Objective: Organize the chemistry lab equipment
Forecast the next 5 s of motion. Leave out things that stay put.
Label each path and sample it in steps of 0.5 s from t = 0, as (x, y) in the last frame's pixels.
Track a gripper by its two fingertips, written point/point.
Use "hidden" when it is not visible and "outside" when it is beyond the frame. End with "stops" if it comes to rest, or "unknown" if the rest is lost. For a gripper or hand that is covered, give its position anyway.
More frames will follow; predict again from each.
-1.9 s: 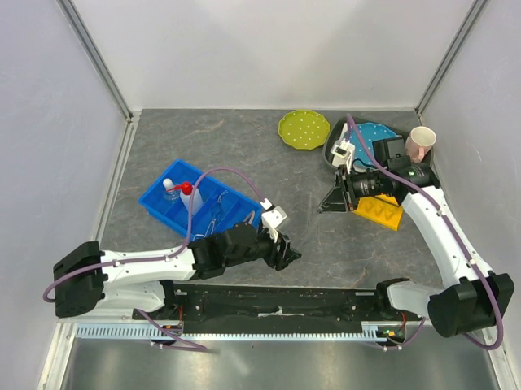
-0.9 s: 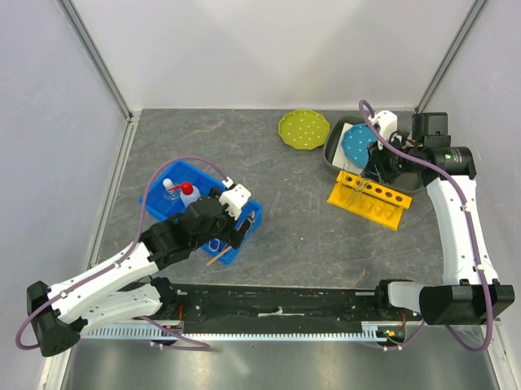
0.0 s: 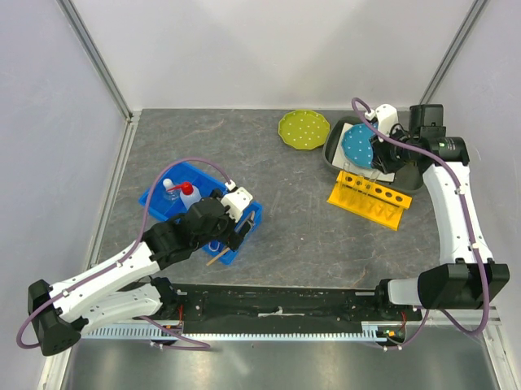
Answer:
clear glass test tube: (370, 181) (365, 186) (360, 189) (357, 191) stops
clear glass test tube: (274, 204) (274, 204) (274, 204) (274, 204) (274, 204) (274, 204) (274, 204) (281, 207) (293, 215) (317, 233) (324, 235)
robot's left gripper: (226, 211)/(247, 231) (226, 212)/(247, 231) (226, 213)/(247, 232) (224, 211)/(245, 231) (256, 206)/(277, 219) (274, 200)/(290, 206) (270, 206)/(279, 210) (273, 209)/(277, 210) (290, 221)/(294, 224) (312, 241)/(315, 245) (319, 238)/(322, 242)
robot's right gripper: (374, 164)/(378, 161) (370, 174)/(373, 171) (366, 177)/(370, 174) (361, 173)/(378, 160) (335, 210)/(346, 193) (334, 215)/(347, 197) (336, 213)/(350, 195) (336, 213)/(350, 195) (336, 215)/(350, 196) (336, 221)/(342, 204) (328, 235)/(331, 221)

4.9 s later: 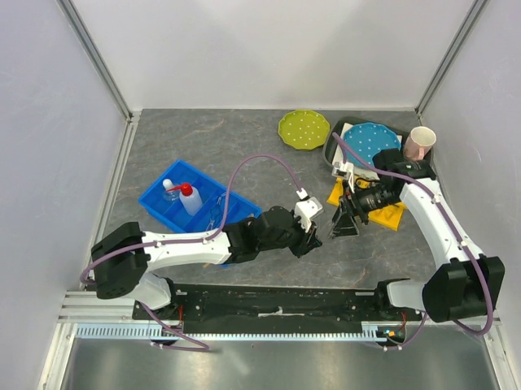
clear glass test tube: (324, 235) (325, 234) (324, 233) (345, 218) (366, 202) (372, 196) (372, 196) (373, 197) (372, 197) (369, 197) (367, 197)
robot's left gripper: (319, 239)/(321, 242) (319, 238)/(322, 241) (316, 233)/(325, 244) (272, 207)/(294, 228) (229, 211)/(252, 231) (225, 211)/(247, 232) stops
robot's right gripper: (329, 235)/(332, 221) (326, 231)/(328, 224) (324, 228)/(325, 225) (348, 205)/(351, 202) (372, 191)/(377, 188) (376, 189)/(381, 186) (375, 192)/(380, 189) (377, 191)/(382, 188) (378, 194)/(383, 191) (376, 198)/(381, 195) (373, 199)/(379, 195)

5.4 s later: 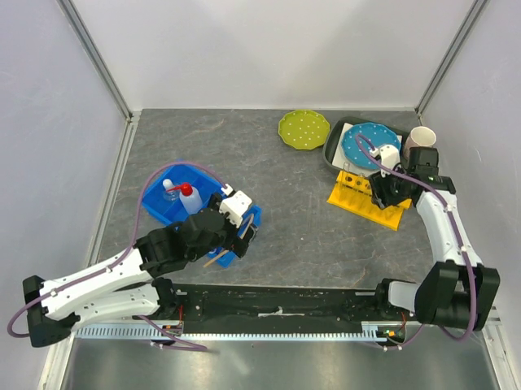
clear glass test tube: (309, 210) (309, 210) (309, 210) (309, 210) (308, 210) (303, 210) (296, 208) (295, 209) (307, 214) (324, 221) (328, 228)
robot's left gripper: (232, 214)/(255, 234) (273, 221)/(294, 234) (300, 215)/(317, 220) (303, 216)/(313, 219) (301, 217)/(311, 221) (301, 215)/(306, 217) (293, 213)/(296, 214) (276, 216)/(279, 217) (307, 228)/(309, 230) (315, 235)/(318, 237) (319, 241)/(320, 244)
robot's right gripper: (373, 201)/(386, 193) (372, 198)/(396, 184) (346, 212)/(364, 196) (347, 208)/(365, 192) (346, 208)/(365, 192) (346, 208)/(365, 192) (346, 208)/(365, 192) (345, 210)/(362, 194) (338, 213)/(344, 197) (329, 226)/(332, 213) (329, 220)/(330, 214)

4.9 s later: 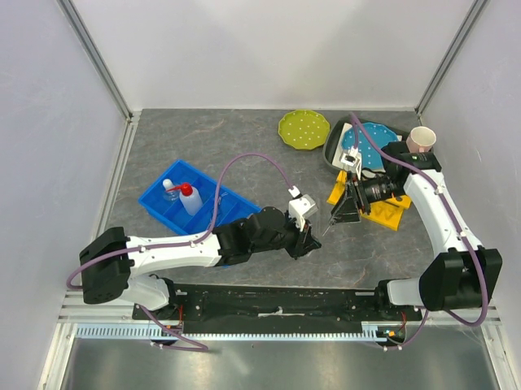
clear glass test tube: (328, 228) (326, 229) (344, 221) (375, 205) (390, 191) (392, 190) (392, 190) (392, 191) (392, 194) (391, 198) (385, 203)
robot's left gripper: (318, 241)/(320, 244) (316, 239)/(321, 244) (295, 221)/(310, 239) (239, 208)/(258, 227) (233, 213)/(250, 233) (234, 215)/(250, 235) stops
robot's right gripper: (329, 221)/(331, 213) (329, 219)/(329, 217) (344, 208)/(346, 206) (380, 190)/(383, 188) (393, 178)/(397, 176) (392, 181)/(395, 179) (391, 182)/(395, 180) (391, 182)/(395, 180) (391, 185)/(395, 183) (389, 188)/(393, 186) (383, 197)/(386, 195)

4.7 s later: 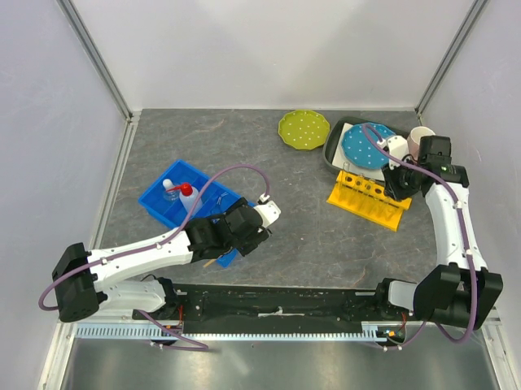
clear glass test tube: (318, 222) (318, 222) (318, 222) (318, 222) (318, 222) (318, 222) (318, 222) (311, 224) (298, 228) (295, 224) (316, 221)
robot's left gripper: (235, 218)/(251, 238) (235, 218)/(251, 238) (233, 212)/(252, 235) (254, 221)/(275, 236) (277, 237)/(300, 245) (302, 227)/(327, 234) (312, 225)/(324, 228) (314, 225)/(318, 227) (294, 232)/(297, 233) (287, 237)/(290, 239) (310, 235)/(312, 237)
robot's right gripper: (387, 192)/(390, 190) (381, 198)/(387, 194) (376, 191)/(399, 177) (351, 204)/(371, 186) (345, 212)/(365, 194) (347, 209)/(368, 193) (348, 208)/(370, 192) (348, 208)/(371, 192) (349, 207)/(372, 192) (347, 205)/(362, 189) (333, 221)/(337, 206)

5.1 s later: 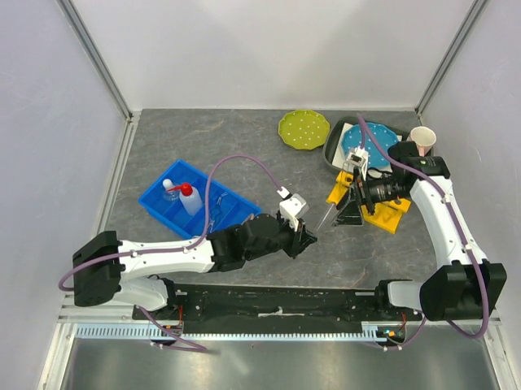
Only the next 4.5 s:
clear glass test tube: (322, 220) (328, 226) (326, 225) (346, 210) (386, 206) (398, 203) (396, 207) (392, 212) stops
robot's left gripper: (314, 235)/(316, 237) (320, 237)/(322, 239) (320, 236)/(322, 239) (294, 219)/(312, 239) (234, 204)/(256, 224) (227, 208)/(249, 228) (227, 209)/(249, 229) (227, 209)/(249, 229) (220, 206)/(244, 225) (200, 157)/(228, 166)
robot's right gripper: (331, 222)/(336, 207) (328, 216)/(332, 208) (329, 213)/(329, 211) (349, 196)/(351, 194) (389, 190)/(393, 189) (400, 188)/(404, 187) (397, 193)/(401, 192) (389, 203)/(396, 200) (392, 182)/(420, 170) (403, 147)/(436, 147)

